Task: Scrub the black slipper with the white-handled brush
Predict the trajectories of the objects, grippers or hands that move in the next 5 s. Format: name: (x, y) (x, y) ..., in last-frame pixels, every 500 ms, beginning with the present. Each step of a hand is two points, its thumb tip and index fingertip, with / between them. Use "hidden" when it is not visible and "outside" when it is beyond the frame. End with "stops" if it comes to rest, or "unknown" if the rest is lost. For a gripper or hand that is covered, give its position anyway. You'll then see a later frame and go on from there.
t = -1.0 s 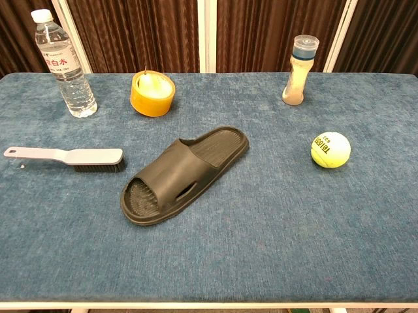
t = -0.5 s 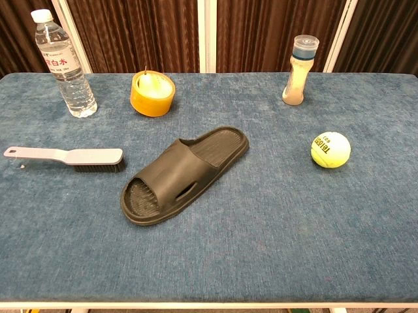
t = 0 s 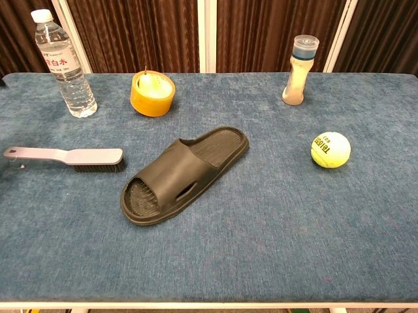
white-handled brush: (73, 158) (73, 158) (73, 158) (73, 159) (73, 160) (75, 130) (63, 53) (65, 130) (93, 145) (115, 150) (126, 142)
left robot hand: outside (25, 166)/(47, 139) (32, 176)/(51, 147) (37, 184)/(54, 160) (44, 187)/(50, 173) (62, 156)/(50, 148) (57, 82)/(42, 86) (56, 145)/(31, 143) (82, 156)/(50, 155) (102, 159)/(74, 157) (114, 151)/(89, 149)
right robot hand: outside outside outside outside outside outside outside (318, 129)/(263, 73) (246, 163)/(193, 128) (239, 159)/(195, 137) (238, 157)/(198, 138)

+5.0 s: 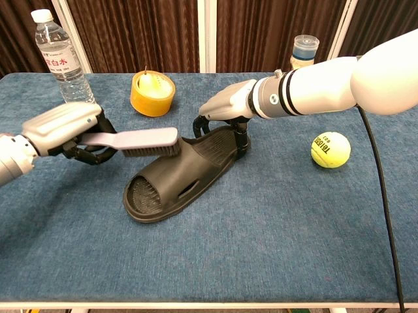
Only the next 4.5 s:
white-handled brush: (126, 142) (127, 172) (128, 135) (131, 164) (130, 155) (129, 159) (114, 163) (91, 147) (89, 155) (88, 155)
left robot hand: (114, 151)/(89, 149) (121, 184)/(95, 182) (119, 143)/(91, 145) (121, 173)/(94, 170) (121, 164)/(94, 162) (122, 171)/(95, 170) (106, 173)/(79, 172) (82, 159)/(73, 142) (77, 174)/(97, 129) outside
right robot hand: (238, 157)/(198, 138) (236, 157)/(195, 137) (238, 155)/(197, 136) (239, 155)/(198, 136) (240, 155)/(199, 135) (242, 154)/(200, 135) (250, 145)/(203, 117) (298, 115)/(245, 64) (355, 89)/(305, 24) outside

